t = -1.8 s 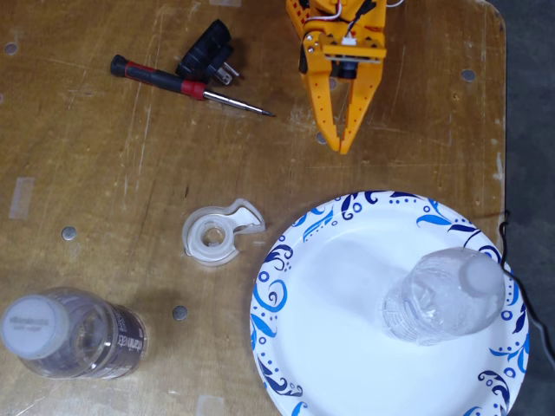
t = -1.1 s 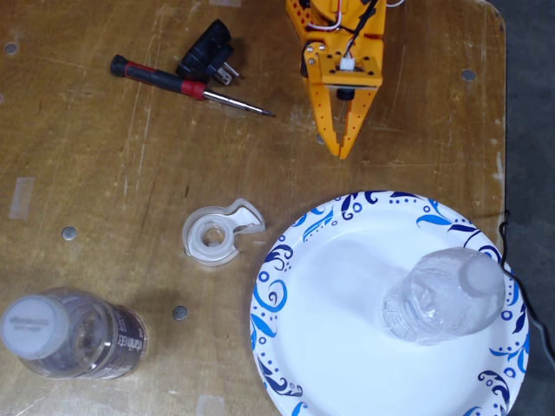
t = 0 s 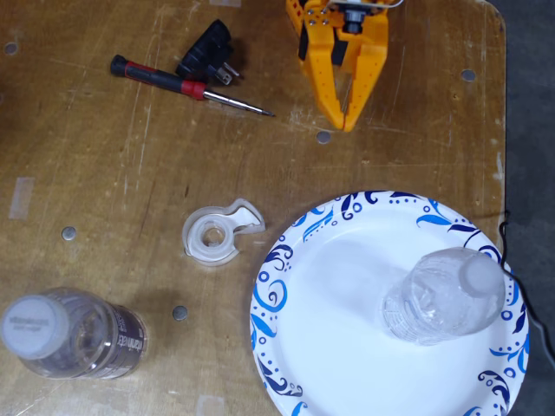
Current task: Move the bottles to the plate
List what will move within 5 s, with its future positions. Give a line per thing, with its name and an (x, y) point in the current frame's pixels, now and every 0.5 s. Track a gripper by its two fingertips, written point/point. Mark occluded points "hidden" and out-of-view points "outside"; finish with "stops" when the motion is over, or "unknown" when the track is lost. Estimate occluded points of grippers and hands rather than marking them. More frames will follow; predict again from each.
vitaminwater bottle with purple label: (75, 334) (75, 334) (75, 334) (75, 334) (75, 334) (75, 334) (75, 334) (74, 334) (75, 334) (82, 342) (92, 352)
gripper: (342, 132)/(342, 132) (280, 104)/(280, 104) (271, 81)/(270, 81) (196, 210)/(178, 205) (112, 275)/(70, 255) (88, 315)/(36, 287) (73, 349)/(23, 319) (48, 361)/outside (55, 370)/(28, 351) (54, 370)/(27, 352) (72, 381)/(40, 364)

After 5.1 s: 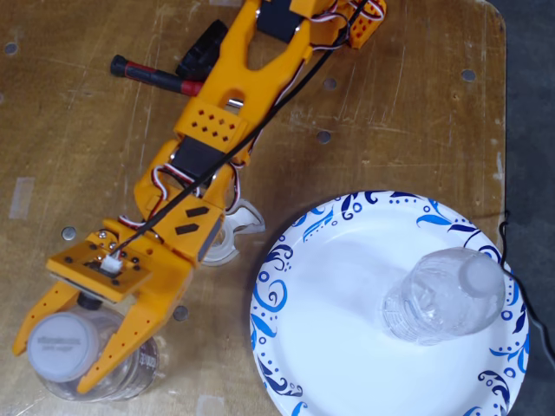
vitaminwater bottle with purple label: (94, 354) (74, 344) (106, 322) (190, 295) (266, 290) (329, 294) (327, 305) (329, 297) (325, 294) stops
gripper: (77, 383)/(45, 367) (58, 372)/(24, 354) (96, 350)/(56, 334) (179, 304)/(131, 293) (324, 320)/(279, 320) (344, 315)/(302, 315) (362, 322)/(320, 324) (353, 324)/(313, 324) (349, 320)/(311, 320) (352, 308)/(313, 309) (352, 307)/(313, 309)

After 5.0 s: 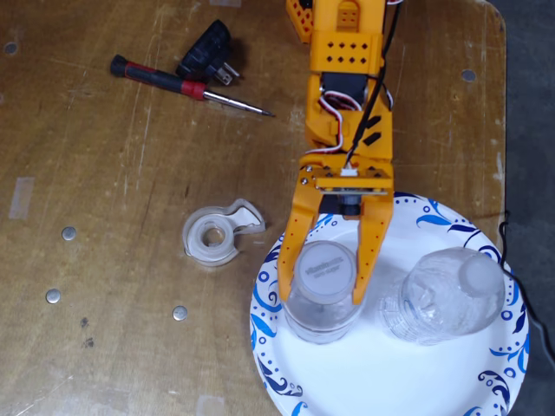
vitaminwater bottle with purple label: (323, 292) (322, 292) (335, 296) (336, 300) (343, 301) stops
gripper: (352, 307)/(313, 309) (352, 307)/(314, 309) (368, 306)/(311, 311) (374, 306)/(316, 312) (385, 297)/(313, 307) (411, 248)/(320, 269) (376, 196)/(361, 199) (339, 121)/(338, 121) (320, 120)/(320, 120) (316, 151)/(316, 151) (315, 165)/(315, 165)

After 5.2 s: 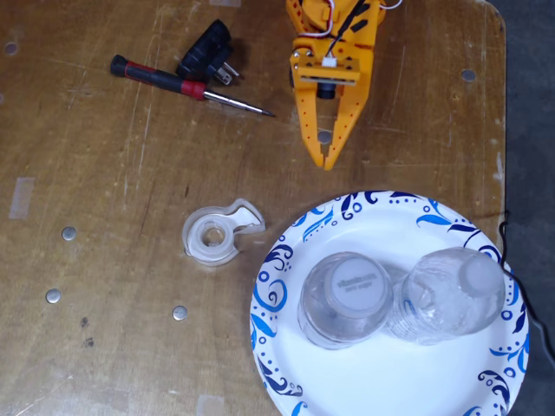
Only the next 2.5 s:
gripper: (324, 166)/(324, 166) (324, 166)/(323, 166) (329, 153)/(328, 153) (328, 145)/(328, 145) (321, 151)/(321, 151) (321, 151)/(321, 151)

